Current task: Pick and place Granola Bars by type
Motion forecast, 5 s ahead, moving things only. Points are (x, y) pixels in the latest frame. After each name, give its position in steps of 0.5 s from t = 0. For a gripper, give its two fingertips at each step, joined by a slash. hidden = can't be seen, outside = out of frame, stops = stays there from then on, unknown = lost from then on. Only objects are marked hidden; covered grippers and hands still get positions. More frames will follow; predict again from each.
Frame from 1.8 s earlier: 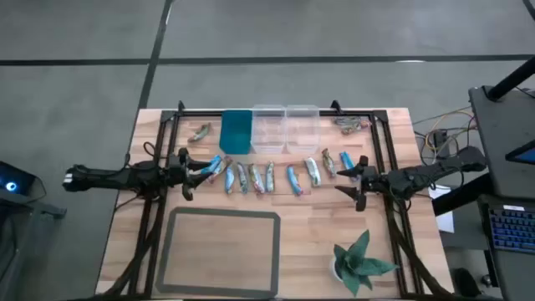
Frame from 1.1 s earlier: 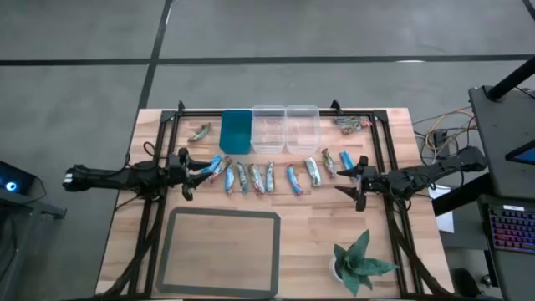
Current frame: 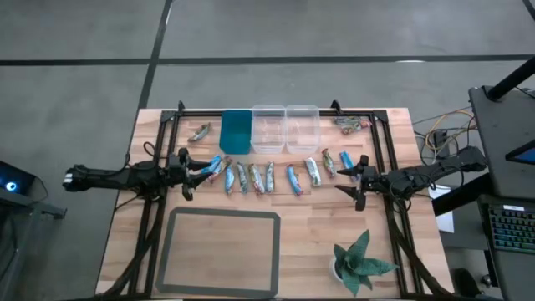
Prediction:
robot's right gripper: (335, 185)/(336, 173) (335, 185)/(336, 173) (338, 179)/(339, 168) (345, 155)/(350, 144) (345, 121)/(356, 110) (340, 106)/(354, 99) (341, 102)/(351, 91) (353, 94)/(358, 82) (358, 98)/(360, 86) (358, 113)/(358, 101) (355, 122)/(354, 111)

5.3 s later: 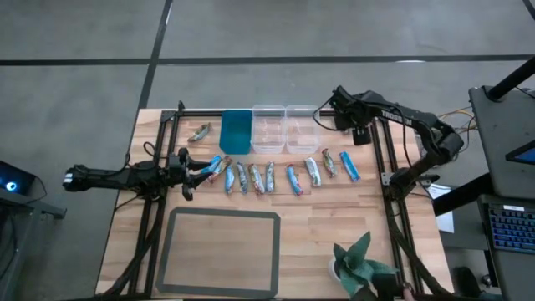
robot's right gripper: (359, 129)/(357, 118) (360, 128)/(357, 118) (355, 129)/(353, 119) (354, 135)/(352, 125) (352, 136)/(350, 126) (354, 134)/(352, 126) (354, 130)/(354, 130) (357, 126)/(357, 126) (359, 121)/(359, 121) (361, 116)/(361, 116) (351, 117)/(351, 117)

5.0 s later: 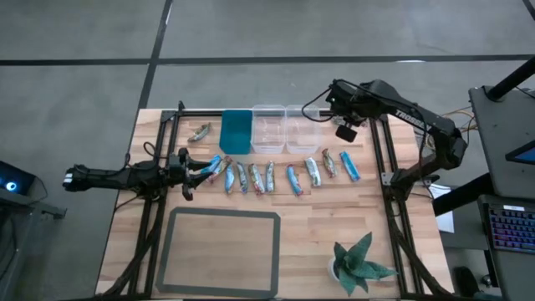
green and pink granola bar: (352, 122) (346, 121) (334, 116) (317, 113) (299, 115) (287, 121) (279, 130) (271, 139) (268, 144) stops
robot's right gripper: (351, 117)/(351, 117) (334, 119)/(334, 119) (320, 115)/(320, 115) (305, 110)/(305, 110) (290, 112)/(290, 112) (272, 122)/(272, 122) (266, 134)/(266, 134) (267, 142)/(267, 142) (264, 146)/(265, 143) (267, 141)/(269, 133) (284, 126)/(290, 119)

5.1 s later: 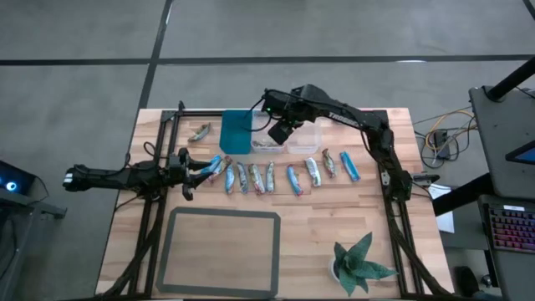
green and pink granola bar: (329, 163) (329, 163) (329, 163) (329, 163) (329, 163) (329, 163) (329, 163) hidden hidden (332, 133) (318, 123)
robot's right gripper: (288, 126)/(295, 119) (298, 122)/(311, 117) (312, 140)/(330, 136) (318, 153)/(336, 150) (321, 164)/(337, 161) (322, 171)/(337, 168) (322, 172)/(335, 169) (329, 170)/(332, 169) (343, 161)/(344, 160) (342, 143)/(343, 143) (326, 132)/(326, 132)

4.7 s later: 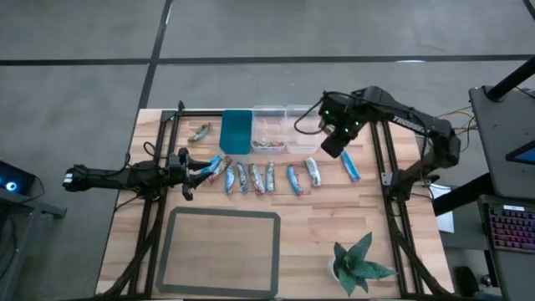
green and pink granola bar: (332, 133) (308, 117) (292, 111) (284, 115) (275, 120) (269, 129) (269, 134) (268, 137) stops
robot's right gripper: (338, 141)/(339, 140) (317, 125)/(317, 125) (300, 115)/(300, 115) (292, 116)/(292, 116) (281, 119)/(281, 119) (275, 129)/(275, 129) (274, 136)/(274, 136) (275, 141)/(275, 141) (276, 143)/(276, 139) (278, 134)/(278, 126) (276, 129)/(283, 119)

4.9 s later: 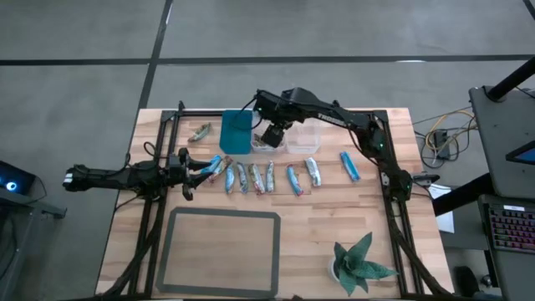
blue and pink granola bar: (294, 180) (294, 180) (294, 180) (294, 180) (294, 180) (294, 180) (294, 180) (294, 180) hidden (293, 164) (287, 155)
robot's right gripper: (276, 129)/(282, 120) (279, 136)/(295, 129) (278, 150)/(294, 143) (273, 168)/(290, 161) (278, 181)/(295, 174) (283, 190)/(299, 183) (287, 193)/(301, 188) (293, 192)/(298, 190) (298, 187)/(299, 186) (301, 177)/(302, 176) (296, 161)/(296, 160)

